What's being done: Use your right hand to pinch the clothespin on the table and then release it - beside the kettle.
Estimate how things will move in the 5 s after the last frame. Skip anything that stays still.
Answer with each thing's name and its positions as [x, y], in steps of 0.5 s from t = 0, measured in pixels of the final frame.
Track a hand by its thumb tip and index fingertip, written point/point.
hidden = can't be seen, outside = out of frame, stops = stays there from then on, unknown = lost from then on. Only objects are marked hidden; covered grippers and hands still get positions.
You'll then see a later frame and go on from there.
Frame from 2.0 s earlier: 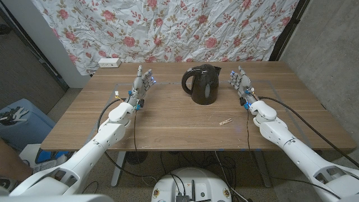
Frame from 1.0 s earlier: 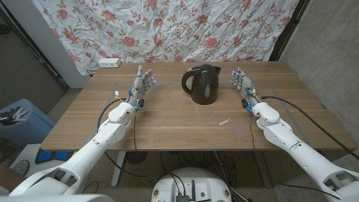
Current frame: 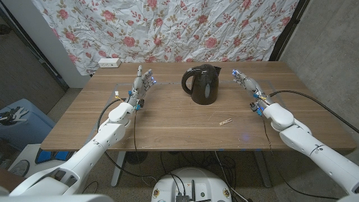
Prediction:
right robot hand: [237, 72]/[234, 70] [234, 76]/[233, 70] [232, 82]/[231, 73] [230, 88]/[228, 75] [228, 94]/[225, 80] [228, 100]/[223, 85] [230, 107]/[222, 91] [232, 113]/[223, 98] [234, 118]/[225, 105] [236, 123]/[226, 110] [236, 125]/[225, 114]

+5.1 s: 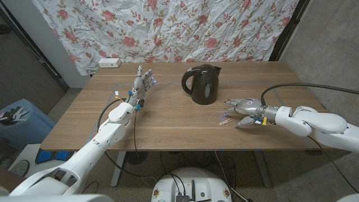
right robot hand: [236, 126]/[224, 115] [234, 126]/[225, 116] [233, 126]/[226, 118] [232, 125]/[226, 118] [231, 124]/[227, 119] [231, 123]/[228, 119] [230, 122]/[229, 119] [230, 122]/[229, 119] [229, 122]/[229, 118] [230, 120]/[229, 117] [230, 118]/[229, 114]

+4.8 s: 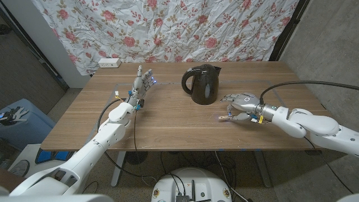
wooden clothespin: [225, 117] [224, 114] [222, 111] [221, 108] [220, 106] [219, 104] stops
right robot hand: [230, 119]/[229, 115] [229, 116]/[229, 112] [227, 114]/[227, 110] [226, 111]/[226, 108] [225, 110]/[225, 106] [225, 109]/[225, 106] stops

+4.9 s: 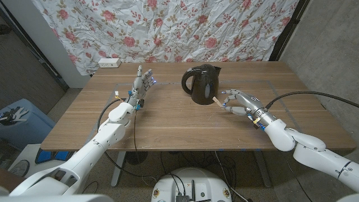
wooden clothespin: [218, 102] [218, 102] [218, 103] [218, 104] [218, 104] [219, 104] [219, 104] [218, 105] [218, 106] [218, 108] [217, 110]

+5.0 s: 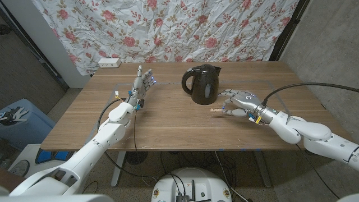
wooden clothespin: [217, 110] [217, 113] [217, 115] stops
right robot hand: [223, 112]/[222, 109] [223, 115]/[222, 112] [222, 117]/[222, 113] [222, 118]/[222, 114] [221, 118]/[222, 114] [221, 119]/[221, 114] [221, 120]/[220, 113] [220, 122]/[218, 110] [219, 118]/[218, 104] [220, 112]/[220, 101] [223, 105]/[222, 97]

